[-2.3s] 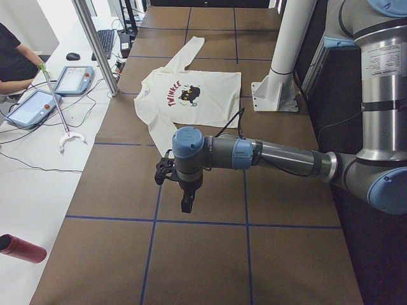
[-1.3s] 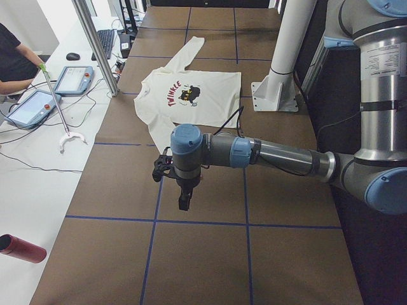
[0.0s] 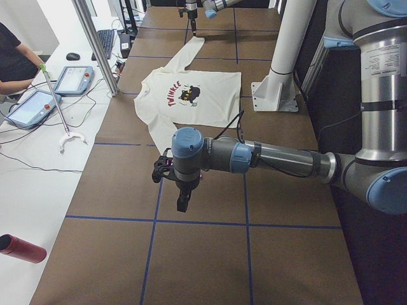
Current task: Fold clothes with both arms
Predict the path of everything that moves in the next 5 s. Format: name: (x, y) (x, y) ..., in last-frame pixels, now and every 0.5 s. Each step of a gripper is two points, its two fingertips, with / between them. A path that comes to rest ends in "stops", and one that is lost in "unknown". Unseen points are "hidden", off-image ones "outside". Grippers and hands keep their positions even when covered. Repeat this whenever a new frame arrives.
robot's left gripper: (184, 209)/(191, 187) (184, 209)/(191, 187) (184, 210)/(191, 188) (184, 210)/(191, 188) (183, 208)/(190, 186) (181, 207)/(189, 186) (179, 205)/(187, 184) (178, 200)/(187, 179) (181, 191)/(187, 172) (180, 196)/(183, 178) (178, 192)/(180, 178)
robot's right gripper: (195, 35)/(193, 31) (195, 38)/(194, 34) (195, 39)/(195, 36) (193, 38)/(193, 37) (192, 45)/(192, 45) (189, 70)/(189, 70) (187, 99)/(187, 99) (190, 111)/(190, 110) (186, 109)/(188, 104) (189, 83)/(193, 78) (193, 58)/(197, 54)

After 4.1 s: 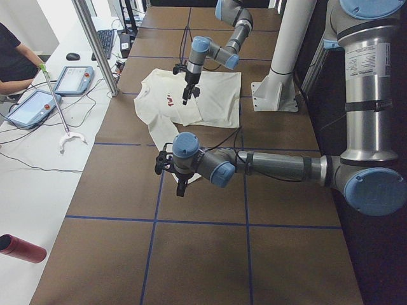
robot's left gripper: (182, 193)/(187, 173) (179, 195)/(182, 179) (179, 191)/(181, 178) (182, 189)/(184, 177) (184, 188)/(185, 179) (183, 181)/(183, 181) (185, 138)/(185, 138) (186, 84)/(186, 84) (195, 66)/(195, 66) (201, 65)/(201, 65) (201, 66)/(201, 66)
robot's right gripper: (185, 104)/(188, 99) (190, 76)/(194, 71) (194, 56)/(198, 52) (195, 55)/(199, 51) (195, 55)/(199, 51) (195, 55)/(199, 51) (199, 49)/(203, 46) (201, 42)/(204, 38) (202, 28)/(203, 24) stops

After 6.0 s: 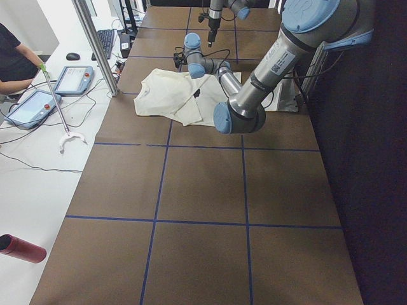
robot's left gripper: (193, 78)/(192, 70) (202, 95)/(202, 86) (203, 99)/(203, 89) (203, 99)/(203, 90) (203, 99)/(203, 90) (208, 101)/(207, 92) (228, 117)/(226, 109) (238, 127)/(235, 121) (239, 129)/(236, 122) (240, 128)/(238, 123) (241, 127)/(240, 124)
robot's right gripper: (210, 48)/(213, 43) (227, 66)/(231, 62) (236, 74)/(240, 70) (236, 76)/(240, 72) (238, 76)/(239, 74) (239, 74)/(239, 73) stops

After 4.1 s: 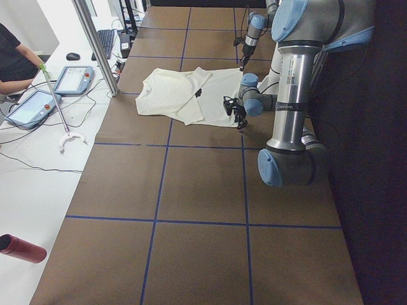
cream long-sleeved shirt with cat print: (190, 97) (190, 96) (191, 96) (194, 95) (199, 95) (192, 96) (186, 97) (179, 98) (176, 98) stops
robot's left gripper: (239, 129)/(236, 122) (240, 128)/(238, 123) (240, 125)/(240, 125) (248, 119)/(248, 119) (255, 110)/(255, 110) (229, 105)/(229, 105) (194, 109)/(194, 109) (174, 117)/(174, 116) (166, 125)/(165, 124) (163, 127)/(163, 127) (162, 130)/(161, 126)
robot's right gripper: (241, 71)/(241, 71) (241, 71)/(241, 71) (241, 71)/(241, 71) (242, 69)/(242, 69) (244, 64)/(244, 64) (228, 62)/(228, 61) (204, 62)/(204, 62) (182, 65)/(182, 65) (166, 67)/(166, 67) (162, 70)/(162, 70) (162, 71)/(163, 70)

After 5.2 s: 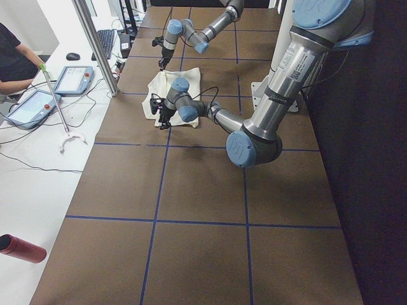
cream long-sleeved shirt with cat print: (174, 98) (174, 98) (174, 98) (174, 98) (186, 92) (200, 85) (207, 82) (211, 81) (214, 80) stops
robot's left gripper: (162, 129)/(160, 123) (156, 126)/(155, 118) (155, 124)/(153, 117) (153, 125)/(152, 118) (152, 126)/(150, 118) (151, 125)/(150, 117) (162, 110)/(161, 102) (187, 99)/(185, 90) (208, 102)/(205, 94) (211, 109)/(208, 102) (211, 110)/(208, 105)
robot's right gripper: (162, 71)/(163, 69) (177, 69)/(180, 67) (192, 68)/(196, 66) (196, 71)/(200, 69) (198, 70)/(199, 70) (220, 61)/(220, 61) (251, 62)/(251, 62) (247, 61)/(251, 58) (226, 53)/(233, 52) (221, 55)/(228, 54) (220, 55)/(228, 54)

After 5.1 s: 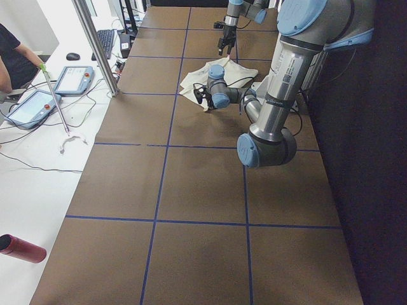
cream long-sleeved shirt with cat print: (216, 80) (204, 88) (193, 95) (190, 96) (186, 98) stops
robot's left gripper: (210, 110)/(208, 106) (191, 110)/(191, 109) (158, 109)/(158, 108) (150, 103)/(149, 99) (169, 104)/(168, 96) stops
robot's right gripper: (220, 56)/(228, 54) (220, 56)/(227, 55) (218, 58)/(225, 57) (215, 64)/(222, 63) (213, 77)/(216, 71) (213, 87)/(212, 78) (214, 90)/(212, 80) (212, 85)/(210, 75) (214, 76)/(211, 67) (215, 79)/(215, 70) (220, 85)/(224, 79)

